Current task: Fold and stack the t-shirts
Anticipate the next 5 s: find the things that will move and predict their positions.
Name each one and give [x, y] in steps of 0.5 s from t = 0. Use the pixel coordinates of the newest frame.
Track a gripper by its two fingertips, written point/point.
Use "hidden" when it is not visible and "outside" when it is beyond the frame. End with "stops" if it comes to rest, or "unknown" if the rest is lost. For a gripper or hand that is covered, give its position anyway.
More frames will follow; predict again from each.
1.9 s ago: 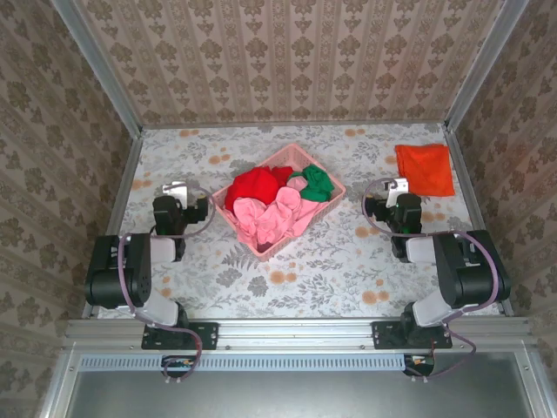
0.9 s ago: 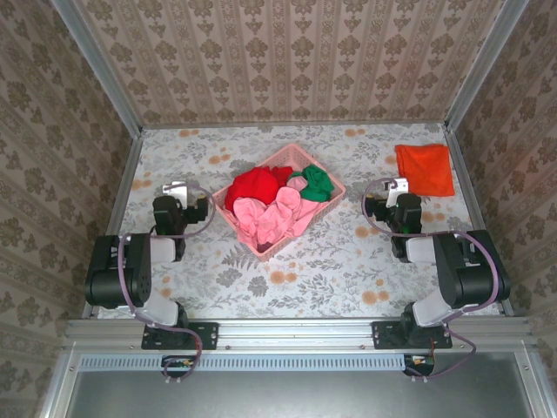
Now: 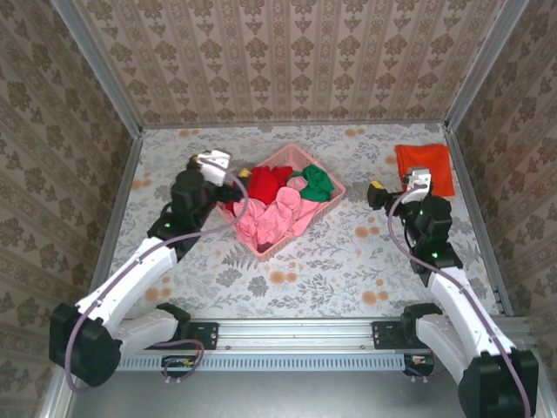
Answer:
pink plastic basket: [278, 202] [277, 200] [275, 198] [273, 196] [231, 180] [197, 164] [171, 152] [160, 149] stops
pink t-shirt: [274, 215] [273, 214] [272, 213] [272, 212] [235, 192] [205, 173] [182, 160] [172, 156] [173, 155] stops
red t-shirt: [257, 186] [254, 184] [252, 182] [250, 180] [209, 169] [174, 159] [151, 153] [144, 151] stops
green t-shirt: [313, 184] [310, 180] [307, 176] [304, 172] [249, 150] [209, 134] [185, 125] [175, 123] stops
robot's left gripper: [208, 158]/[242, 170] [285, 196]/[310, 214] [302, 220]/[311, 227] [302, 212]/[303, 212] [264, 182]/[265, 182] [228, 161]/[229, 161] [207, 146]/[208, 146] [191, 142]/[203, 142] [164, 124]/[195, 122] [162, 160]/[182, 153] [170, 149]/[170, 149]
robot's right gripper: [375, 180]/[408, 177] [358, 211]/[387, 205] [350, 223]/[376, 216] [335, 230]/[359, 218] [302, 236]/[322, 216] [273, 222]/[291, 199] [266, 218]/[283, 194] [264, 218]/[281, 196] [263, 227]/[280, 204] [259, 230]/[275, 206] [259, 230]/[275, 206]

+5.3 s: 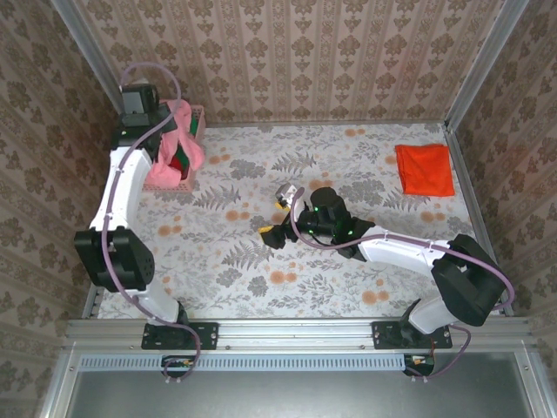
pink t-shirt: [172, 146] [198, 131] [238, 156] [270, 176] [269, 176] [270, 174] [287, 192] [291, 199] [283, 186] [285, 173] [284, 186]
robot's left gripper: [158, 116]/[158, 116] [180, 87]/[180, 87] [241, 139]/[271, 141] [221, 206]/[248, 196] [233, 219]/[251, 209] [243, 207]/[243, 207] [224, 170]/[224, 170] [206, 155]/[206, 155] [207, 125]/[207, 125] [203, 143]/[221, 136] [201, 196]/[228, 184]
robot's right gripper: [259, 230]/[275, 206] [262, 230]/[278, 206] [278, 215]/[301, 197] [292, 200]/[317, 199] [287, 202]/[301, 204] [299, 200]/[299, 200] [344, 157]/[344, 157] [376, 151]/[376, 151] [356, 128]/[356, 128] [356, 182]/[382, 182] [312, 191]/[336, 189]

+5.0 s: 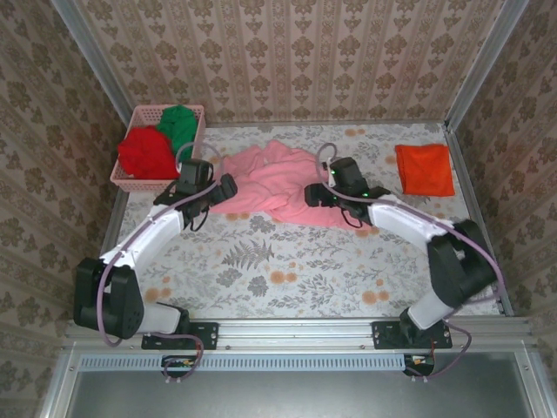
pink t-shirt: [284, 186] [284, 186] [284, 186] [289, 189] [299, 194] [302, 186] [299, 166] [290, 206] [285, 202] stops
robot's left gripper: [201, 197]/[228, 185] [205, 202]/[229, 187] [210, 205]/[224, 196] [217, 192]/[217, 192] [222, 213]/[222, 213] [204, 146]/[204, 146] [170, 125]/[170, 125] [211, 147]/[230, 142] [194, 195]/[221, 180] [207, 250]/[216, 237] [209, 253]/[215, 244]
robot's right gripper: [311, 192]/[335, 189] [314, 199]/[335, 200] [347, 213]/[361, 216] [365, 193]/[365, 193] [392, 213]/[392, 213] [393, 145]/[394, 145] [413, 144]/[413, 144] [363, 170]/[379, 170] [361, 189]/[387, 192] [360, 202]/[384, 207] [360, 205]/[384, 210]

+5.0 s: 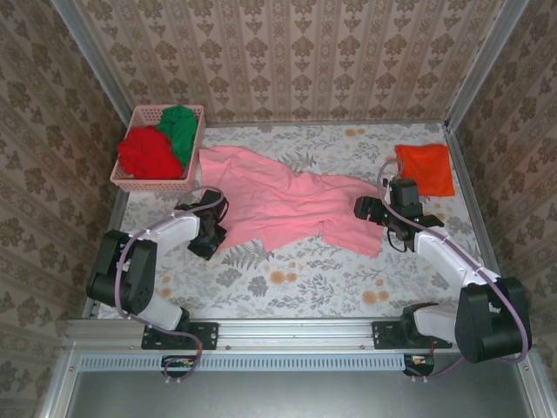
pink t-shirt: [285, 202] [285, 202] [285, 202] [285, 202] [286, 201] [287, 201] [293, 200] [310, 178] [298, 177] [294, 109] [302, 125]
robot's left gripper: [209, 253]/[215, 244] [212, 246]/[212, 246] [212, 244]/[212, 244] [212, 244]/[212, 244] [211, 244]/[211, 244] [211, 243]/[211, 243] [200, 210]/[200, 210] [155, 138]/[155, 138] [161, 104]/[161, 104] [163, 58]/[163, 58] [177, 117]/[177, 117]
robot's right gripper: [360, 205]/[384, 210] [369, 216]/[388, 223] [368, 228]/[384, 234] [362, 238]/[377, 243] [371, 223]/[388, 229] [376, 215]/[377, 216] [390, 186]/[390, 186] [437, 125]/[437, 125] [437, 82]/[437, 82] [413, 41]/[414, 41] [413, 122]/[414, 122]

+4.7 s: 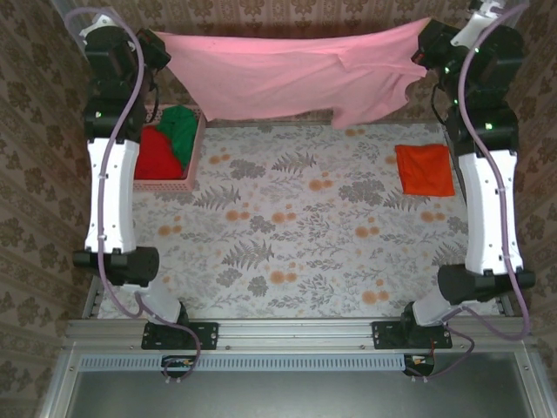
pink t-shirt: [294, 74] [305, 153] [306, 198] [306, 199] [305, 202] [305, 205] [305, 207] stops
robot's left gripper: [153, 38]/[153, 38] [202, 189]/[203, 189] [206, 231]/[206, 231] [192, 241]/[209, 223] [202, 220]/[225, 202] [204, 223]/[228, 205] [204, 223]/[227, 205] [193, 232]/[216, 212] [183, 244]/[205, 222] [195, 262]/[204, 249] [197, 257]/[202, 249]
robot's right gripper: [432, 22]/[432, 22] [389, 207]/[389, 207] [388, 230]/[388, 230] [383, 229]/[404, 243] [348, 257]/[360, 260] [349, 275]/[358, 278] [351, 273]/[365, 278] [341, 275]/[354, 278] [314, 278]/[331, 280] [332, 255]/[351, 261] [336, 259]/[355, 265]

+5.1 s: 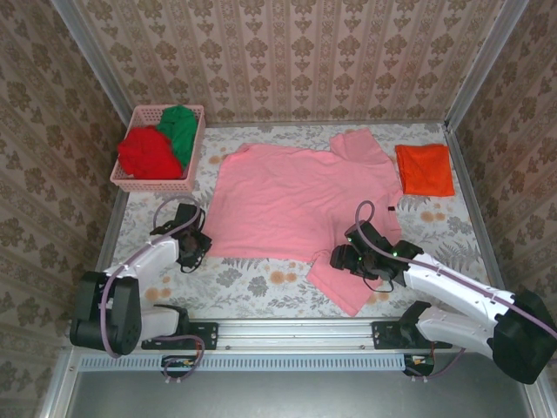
pink t-shirt: [305, 210] [305, 210] [305, 210] [305, 210] [305, 210] [306, 210] [307, 209] [307, 205] [307, 193] [307, 186] [307, 185]
robot's left gripper: [198, 257]/[203, 249] [198, 257]/[202, 251] [199, 255]/[199, 255] [199, 246]/[199, 246] [199, 247]/[199, 247] [199, 248]/[199, 248] [198, 246]/[198, 246] [194, 230]/[194, 230] [200, 206]/[200, 206] [204, 190]/[204, 190] [208, 185]/[208, 185]
robot's right gripper: [336, 260]/[355, 266] [336, 261]/[356, 267] [359, 252]/[378, 261] [375, 270]/[386, 278] [373, 272]/[382, 278] [369, 276]/[379, 283] [376, 276]/[376, 276] [381, 252]/[382, 252] [394, 225]/[395, 225] [394, 204]/[394, 205] [390, 196]/[390, 196]

